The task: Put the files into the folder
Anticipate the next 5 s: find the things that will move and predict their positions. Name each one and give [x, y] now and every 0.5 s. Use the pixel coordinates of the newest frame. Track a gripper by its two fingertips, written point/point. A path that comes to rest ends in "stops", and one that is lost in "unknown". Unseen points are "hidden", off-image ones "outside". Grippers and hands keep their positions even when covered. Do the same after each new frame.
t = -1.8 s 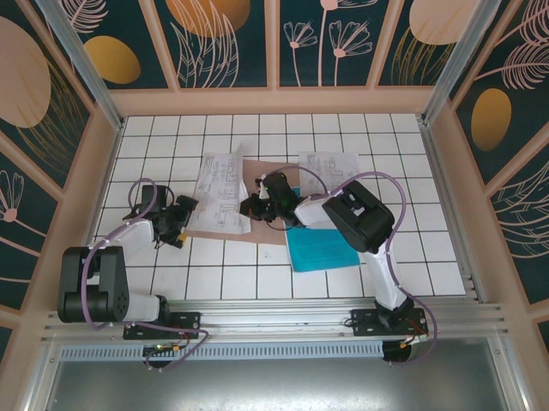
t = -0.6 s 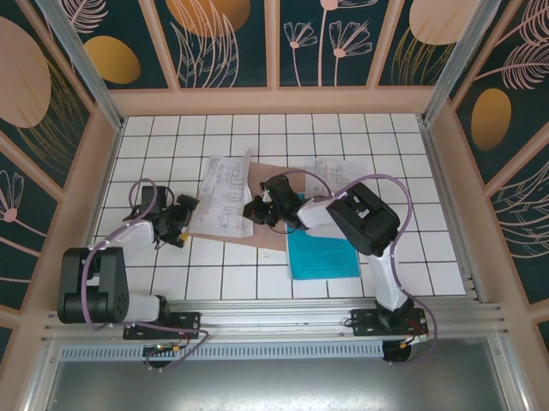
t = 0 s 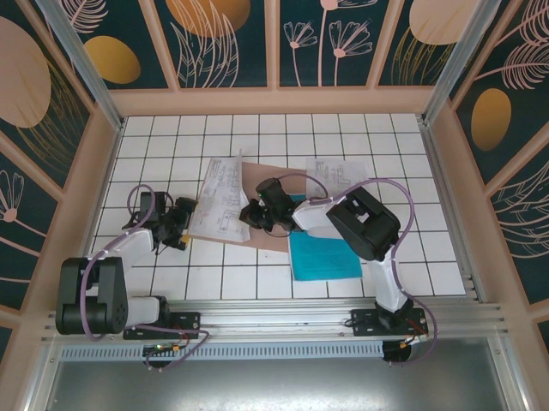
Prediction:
teal file: [324, 235] [326, 236] [327, 236] [329, 230] [334, 219] [337, 209] [339, 205] [339, 203] [338, 199] stops
printed document with red marks: [338, 199] [339, 199] [340, 199] [339, 192] [337, 183] [337, 175] [337, 172] [336, 171] stops
printed sheet with black diagrams: [220, 199] [228, 202] [232, 204] [232, 204] [233, 205] stops
robot's left gripper: [189, 236]/[196, 209] [188, 242]/[197, 214] [200, 220]/[215, 198] [210, 225]/[228, 208] [218, 232]/[234, 214] [224, 219]/[240, 199] [237, 225]/[254, 205] [236, 230]/[252, 211] stops
robot's right gripper: [241, 219]/[243, 220] [240, 213]/[257, 222] [265, 196]/[282, 211] [265, 217]/[281, 233] [273, 209]/[291, 223] [269, 194]/[287, 206] [266, 191]/[282, 203] [268, 193]/[285, 205] stops

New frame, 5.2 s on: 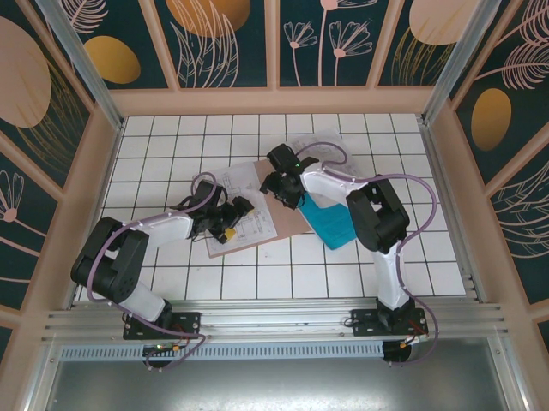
teal file: [338, 197] [336, 199] [336, 200] [335, 200] [334, 200] [330, 207] [326, 211] [326, 212] [326, 212] [326, 209] [326, 205]
printed document with red marks: [334, 168] [333, 170] [333, 170] [332, 170] [331, 170] [330, 174] [331, 176] [331, 176] [331, 176] [331, 183] [331, 191]
printed sheet with black diagrams: [235, 208] [233, 209] [233, 209] [232, 210] [232, 210] [229, 206] [229, 197] stops
robot's left gripper: [234, 231]/[250, 212] [233, 232]/[249, 213] [232, 232]/[249, 213] [232, 233]/[249, 214] [231, 233]/[248, 214] [226, 229]/[245, 211] [230, 209]/[248, 192] [285, 238]/[301, 223] [305, 254]/[313, 248] [312, 245]/[312, 244] [304, 227]/[304, 226]
robot's right gripper: [268, 192]/[286, 202] [269, 171]/[288, 184] [268, 192]/[285, 207] [255, 171]/[270, 185] [252, 164]/[265, 177] [274, 148]/[286, 162] [317, 172]/[328, 187] [319, 177]/[329, 192] [319, 178]/[329, 193] [318, 182]/[328, 197] [319, 193]/[329, 208]

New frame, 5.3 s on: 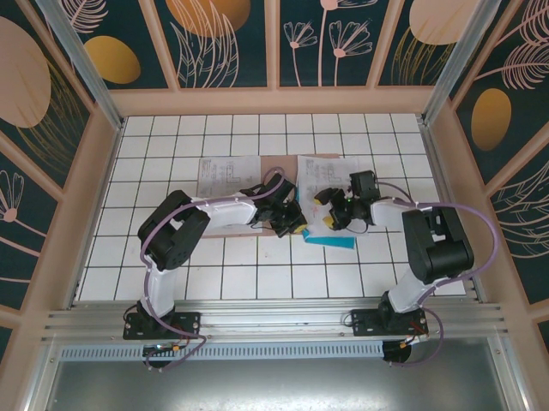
teal file: [326, 203] [326, 205] [326, 205] [326, 205] [326, 205] [323, 205] [315, 197] stops
printed document with red marks: [331, 196] [330, 201] [328, 205] [327, 206] [326, 207] [324, 206] [317, 199] [315, 195] stops
robot's left gripper: [304, 227]/[304, 226] [293, 237]/[303, 230] [293, 237]/[302, 231] [293, 238]/[300, 233] [295, 237]/[296, 237] [293, 236]/[294, 236] [290, 229]/[290, 228] stops
robot's right gripper: [316, 202]/[324, 218] [314, 204]/[321, 222] [309, 207]/[316, 226] [308, 207]/[315, 225] [309, 209]/[316, 228] [311, 185]/[320, 203] [312, 186]/[321, 203] [310, 185]/[321, 202] [303, 182]/[314, 198] [300, 188]/[312, 203] [298, 188]/[310, 202]

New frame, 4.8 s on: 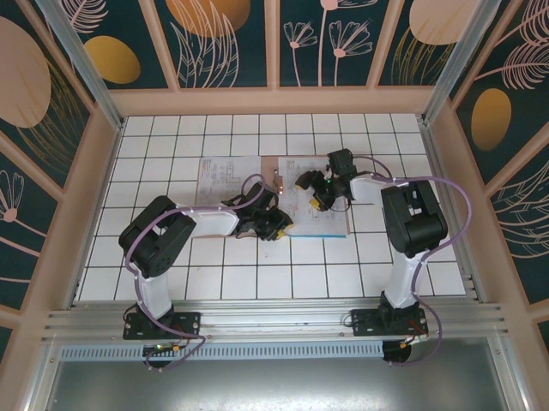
robot's left gripper: [286, 231]/[290, 226] [287, 228]/[288, 228] [289, 220]/[289, 219] [287, 222]/[290, 218] [286, 223]/[290, 218] [286, 222]/[289, 219] [279, 226]/[292, 212] [271, 221]/[282, 208] [239, 205]/[245, 198] [235, 217]/[241, 210] [235, 216]/[241, 210]
robot's right gripper: [298, 187]/[310, 202] [299, 180]/[312, 195] [308, 166]/[321, 182] [305, 175]/[318, 191] [302, 185]/[315, 201] [301, 186]/[314, 201] [300, 185]/[314, 200] [294, 168]/[307, 180] [273, 156]/[286, 164] [264, 158]/[277, 165] [260, 162]/[273, 168]

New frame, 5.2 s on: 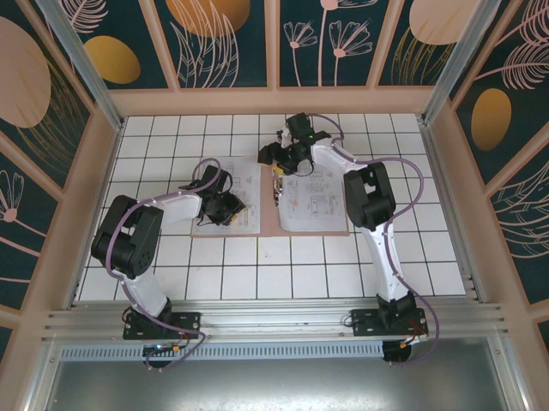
pink folder with metal clip: [270, 195] [272, 195] [278, 193] [288, 191] stops
teal file: [311, 191] [313, 190] [318, 184] [322, 171] [322, 170] [323, 170] stops
printed document with red marks: [311, 191] [313, 190] [318, 184] [322, 171] [322, 170] [323, 170] stops
printed sheet with black diagrams: [229, 195] [230, 195] [237, 199] [254, 211] [256, 211] stops
robot's left gripper: [235, 217]/[241, 210] [237, 216]/[242, 209] [249, 220]/[255, 213] [273, 225]/[278, 219] stops
robot's right gripper: [259, 163]/[272, 170] [268, 168]/[281, 175] [317, 165]/[327, 179] [315, 175]/[321, 189] [296, 176]/[301, 185] [295, 180]/[298, 186] [298, 183]/[300, 187] [299, 185]/[299, 185] [304, 190]/[304, 191] [306, 196]/[307, 196] [308, 197]/[308, 197]

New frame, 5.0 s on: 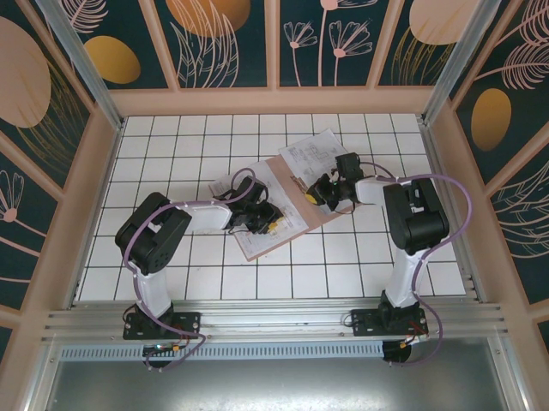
pink folder with metal clip: [293, 191] [293, 191] [293, 191] [293, 191] [292, 191] [290, 191] [280, 189] [275, 191] stops
teal file: [326, 172] [326, 172] [326, 172] [326, 172] [326, 172] [325, 174] [320, 181] [316, 184] stops
printed document with red marks: [326, 172] [326, 172] [326, 172] [326, 172] [326, 172] [325, 174] [320, 181] [316, 184] stops
printed sheet with black diagrams: [258, 209] [258, 209] [258, 209] [258, 209] [258, 209] [253, 206] [238, 193] [233, 191] stops
robot's left gripper: [275, 225]/[280, 219] [275, 225]/[280, 219] [275, 225]/[280, 219] [275, 225]/[280, 219] [275, 225]/[280, 219] [270, 223]/[275, 218] [247, 214]/[253, 209] [239, 212]/[248, 204] [225, 208]/[238, 198] [191, 211]/[208, 198] [196, 213]/[213, 202]
robot's right gripper: [308, 197]/[308, 197] [309, 199]/[309, 199] [308, 199]/[309, 200] [308, 200]/[308, 200] [306, 197]/[307, 198] [302, 180]/[309, 190] [288, 195]/[297, 203] [278, 206]/[287, 213] [271, 206]/[281, 213] stops

